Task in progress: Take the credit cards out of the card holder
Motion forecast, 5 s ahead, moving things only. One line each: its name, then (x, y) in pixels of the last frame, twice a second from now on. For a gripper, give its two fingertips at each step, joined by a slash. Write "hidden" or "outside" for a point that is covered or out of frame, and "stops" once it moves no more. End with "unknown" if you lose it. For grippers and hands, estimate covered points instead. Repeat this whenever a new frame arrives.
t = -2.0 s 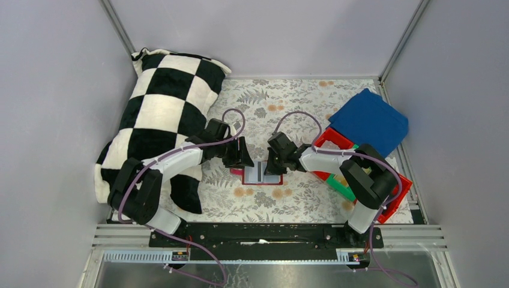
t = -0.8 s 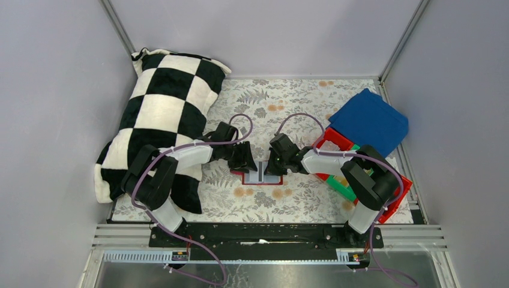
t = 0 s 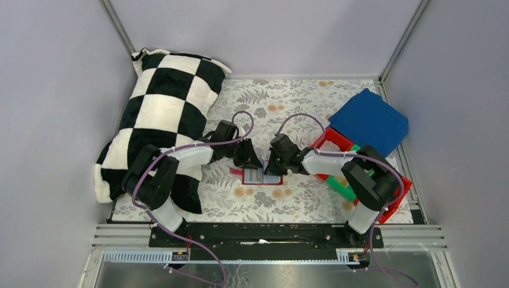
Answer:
grey card with black stripe: (259, 171) (262, 169) (261, 169) (263, 169) (268, 169) (273, 169) (275, 172) (274, 172) (272, 172) stops
robot's left gripper: (260, 168)/(263, 167) (261, 168)/(261, 168) (260, 168)/(260, 168) (263, 168)/(265, 167) (265, 170)/(269, 169) (268, 171)/(273, 170) (268, 171)/(272, 170) (259, 169)/(263, 168) stops
robot's right gripper: (265, 172)/(265, 172) (271, 173)/(271, 173) (281, 171)/(281, 171) (279, 173)/(279, 173) (279, 173)/(279, 173) (280, 173)/(280, 173) (285, 170)/(285, 170) (279, 172)/(282, 173) (276, 171)/(280, 172) (270, 170)/(274, 171) (268, 169)/(271, 170)

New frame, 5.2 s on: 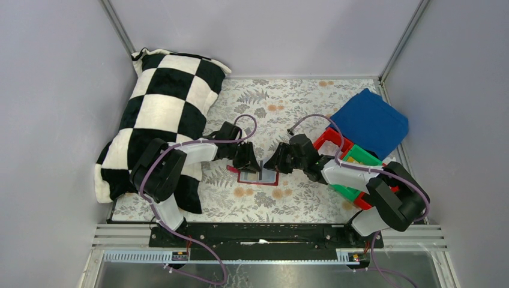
grey card with black stripe: (269, 172) (269, 172) (269, 172) (269, 172) (269, 172) (266, 171) (260, 170) (252, 170) stops
robot's left gripper: (257, 172)/(261, 171) (251, 161)/(255, 160) (249, 169)/(252, 168) (249, 169)/(253, 168) (249, 170)/(253, 168) (249, 170)/(253, 168) (246, 168)/(250, 166) (244, 167)/(248, 165) (242, 163)/(246, 162) (247, 170)/(254, 168) (248, 169)/(256, 167)
robot's right gripper: (264, 165)/(267, 166) (264, 165)/(267, 166) (272, 168)/(277, 170) (270, 171)/(274, 173) (267, 169)/(271, 171) (265, 168)/(269, 169) (258, 164)/(261, 166) (252, 163)/(256, 164) (257, 169)/(261, 170) (268, 163)/(272, 164) (275, 162)/(280, 164)

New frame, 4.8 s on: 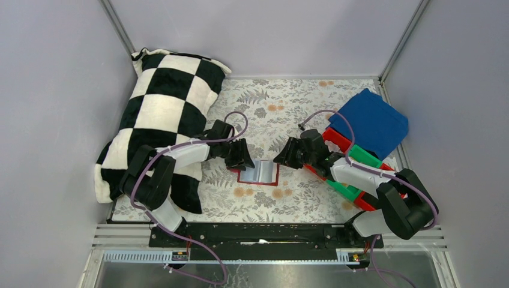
robot's left gripper: (247, 169)/(255, 167) (253, 169)/(260, 167) (249, 166)/(257, 164) (246, 167)/(255, 166) (247, 169)/(256, 167) (254, 170)/(262, 169) (256, 171)/(265, 170) (256, 171)/(265, 170) (257, 171)/(266, 169) (262, 170)/(270, 168) (272, 169)/(279, 167)
robot's right gripper: (274, 160)/(279, 161) (276, 163)/(281, 165) (277, 164)/(281, 165) (277, 165)/(282, 166) (277, 165)/(282, 166) (277, 164)/(282, 166) (281, 169)/(286, 171) (280, 168)/(282, 168) (280, 168)/(282, 168) (279, 169)/(281, 169) (281, 172)/(284, 173)

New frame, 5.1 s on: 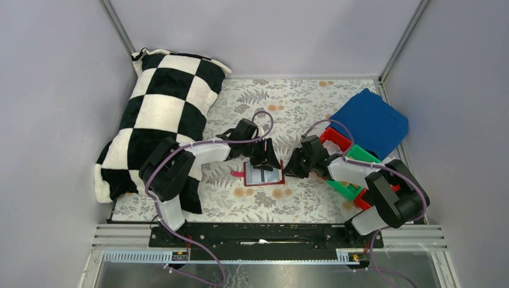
grey card with black stripe: (257, 173) (257, 173) (257, 173) (257, 172) (257, 172) (260, 172) (268, 172) stops
robot's left gripper: (274, 170)/(281, 168) (279, 169)/(286, 166) (258, 167)/(262, 165) (251, 170)/(256, 169) (252, 170)/(254, 170) (254, 170)/(254, 170) (254, 170)/(254, 170) (254, 168)/(256, 167) (259, 168)/(261, 167) (262, 172)/(264, 172) (264, 174)/(265, 173)
robot's right gripper: (282, 172)/(286, 173) (291, 165)/(295, 167) (269, 164)/(272, 165) (264, 169)/(266, 170) (263, 172)/(265, 173) (267, 173)/(267, 173) (276, 173)/(276, 173) (279, 167)/(279, 167) (281, 167)/(281, 167) (276, 168)/(276, 168) (270, 168)/(270, 168)

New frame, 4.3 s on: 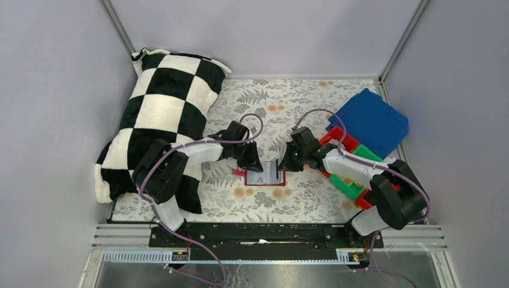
grey card with black stripe: (272, 169) (269, 170) (267, 170) (281, 162) (313, 154) (331, 155) (331, 155) (331, 155) (333, 154) stops
robot's left gripper: (261, 171)/(263, 171) (264, 173)/(266, 172) (264, 174)/(265, 173) (261, 168)/(263, 168) (259, 162)/(261, 162) (258, 162)/(260, 162) (256, 163)/(258, 162) (246, 169)/(251, 168) (245, 174)/(250, 173) (248, 175)/(252, 174) (251, 174)/(251, 174)
robot's right gripper: (278, 168)/(278, 168) (272, 168)/(272, 168) (267, 167)/(269, 168) (278, 165)/(278, 165) (317, 146)/(317, 146) (338, 145)/(338, 145) (330, 141)/(337, 143) (284, 137)/(293, 138) (264, 163)/(267, 163) (264, 172)/(266, 173) (262, 172)/(264, 173)

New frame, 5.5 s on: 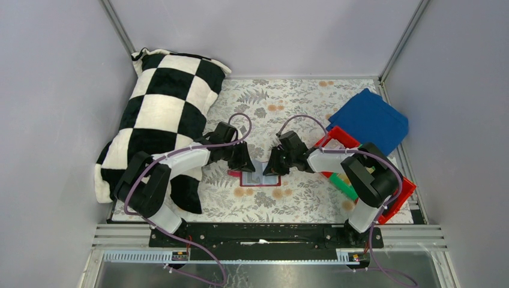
robot's left gripper: (253, 171)/(255, 170) (268, 173)/(271, 172) (264, 174)/(268, 173) (261, 176)/(267, 175) (260, 175)/(266, 174) (261, 175)/(266, 174) (260, 175)/(263, 174) (257, 175)/(260, 174) (256, 174)/(257, 173) (256, 173)/(256, 173) (252, 171)/(252, 171)
robot's right gripper: (263, 173)/(265, 173) (273, 175)/(276, 175) (279, 176)/(281, 176) (274, 166)/(277, 167) (272, 171)/(275, 171) stops

